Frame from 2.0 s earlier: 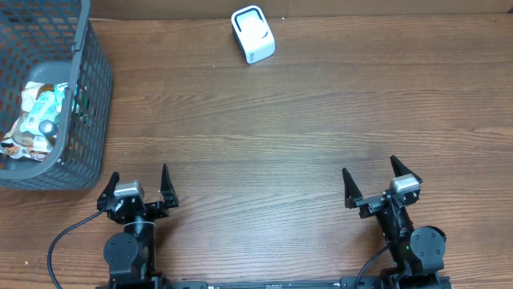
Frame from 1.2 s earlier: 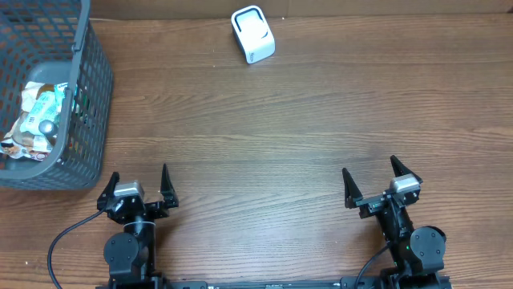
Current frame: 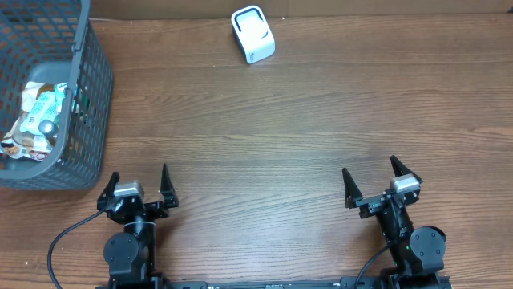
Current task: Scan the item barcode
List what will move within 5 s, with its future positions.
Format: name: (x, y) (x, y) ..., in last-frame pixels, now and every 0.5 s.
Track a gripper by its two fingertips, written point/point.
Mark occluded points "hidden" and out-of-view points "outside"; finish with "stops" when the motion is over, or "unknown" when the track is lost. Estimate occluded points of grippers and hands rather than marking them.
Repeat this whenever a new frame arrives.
robot's left gripper: (119, 174)/(162, 166) (116, 165)/(162, 161) (84, 153)/(142, 150) (99, 99)/(151, 94) (80, 62)/(132, 57) outside/(16, 66) (14, 131)/(58, 110) (33, 140)/(71, 122) (43, 135)/(70, 121) (51, 137)/(71, 126) (49, 135)/(63, 125)

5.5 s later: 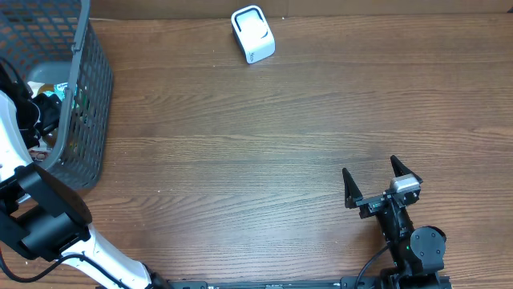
yellow bottle with silver cap: (50, 131) (50, 130) (47, 127) (44, 124) (70, 108) (107, 89) (146, 72) (204, 96) (257, 119) (304, 138) (305, 140)
robot's left gripper: (41, 143)/(71, 123) (40, 144)/(76, 122) (53, 135)/(68, 126) (49, 129)/(60, 122) outside (23, 33)/(38, 25) (128, 65)/(143, 61) (206, 90)/(218, 90) (262, 112)/(273, 112) (300, 126)/(312, 127) (300, 130)/(314, 131)

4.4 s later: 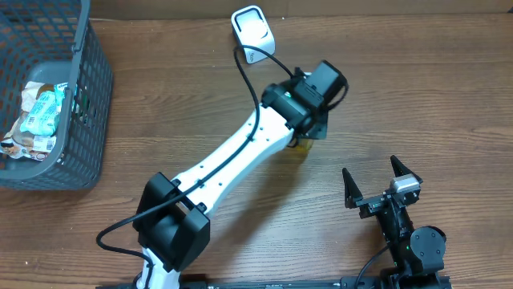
robot's left gripper: (298, 124)/(310, 124) (301, 130)/(313, 131) (292, 129)/(323, 133) (289, 80)/(309, 83) (189, 52)/(190, 52) (14, 52)/(42, 37) outside/(31, 69) (35, 113)/(71, 91) (47, 116)/(80, 95) (50, 113)/(83, 92) (68, 115)/(94, 99)

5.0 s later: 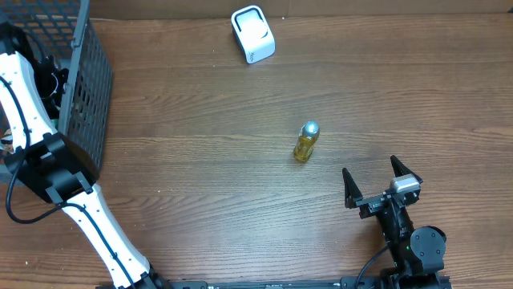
small teal tissue pack: hidden hidden hidden (117, 140) (279, 153) stops
jar with green lid: hidden hidden hidden hidden (193, 62) (238, 109) (240, 129) (240, 142) (242, 142) (247, 142) (251, 142)
robot's left gripper: (68, 115)/(94, 99) (71, 112)/(88, 102) (16, 67)/(37, 53) (39, 39)/(63, 25) (177, 66)/(201, 63) (226, 108)/(247, 109) (231, 133)/(250, 130) (233, 146)/(252, 139) (227, 144)/(257, 140) (234, 145)/(258, 143) (233, 147)/(266, 147)

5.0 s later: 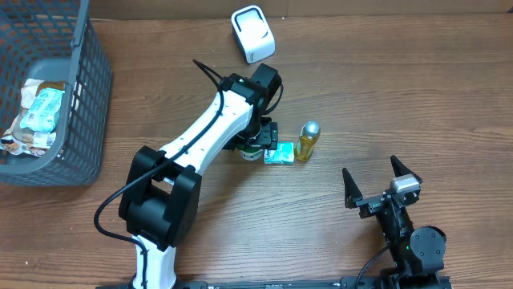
brown and white snack pouch: (33, 118) (33, 118) (33, 118) (33, 118) (33, 118) (33, 118) (33, 118) (34, 118) (34, 117) (34, 117) (42, 112)
robot's left gripper: (233, 147)/(266, 147) (232, 147)/(268, 147) (218, 110)/(243, 110) (133, 53)/(142, 52) outside/(17, 34) outside/(17, 91) (14, 123)/(58, 113) (21, 132)/(62, 125) (22, 135)/(60, 126) (20, 134)/(60, 125) (16, 106)/(57, 98)

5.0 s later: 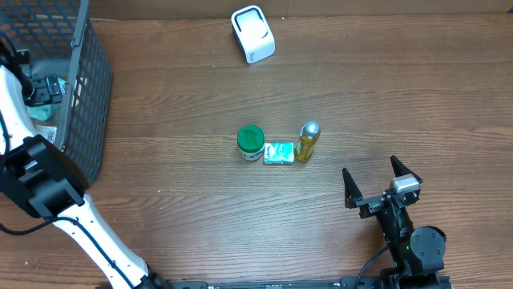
light teal wipes packet: (45, 100) (45, 100) (44, 101) (41, 101) (43, 106) (46, 104) (45, 103) (44, 103) (40, 119) hidden hidden
brown and white snack pouch: (42, 112) (43, 112) (43, 112) (44, 112) (43, 112) (43, 112) (43, 112) (42, 113) hidden (46, 143) (46, 145)
robot's left gripper: (16, 106)/(57, 98) (17, 92)/(58, 86) (35, 95)/(67, 94) (42, 98)/(56, 97) (18, 102)/(35, 99) (23, 105)/(64, 98) (38, 107)/(73, 106) (42, 106)/(52, 106) (39, 130)/(49, 129) (43, 146)/(54, 143) (31, 166)/(52, 158)

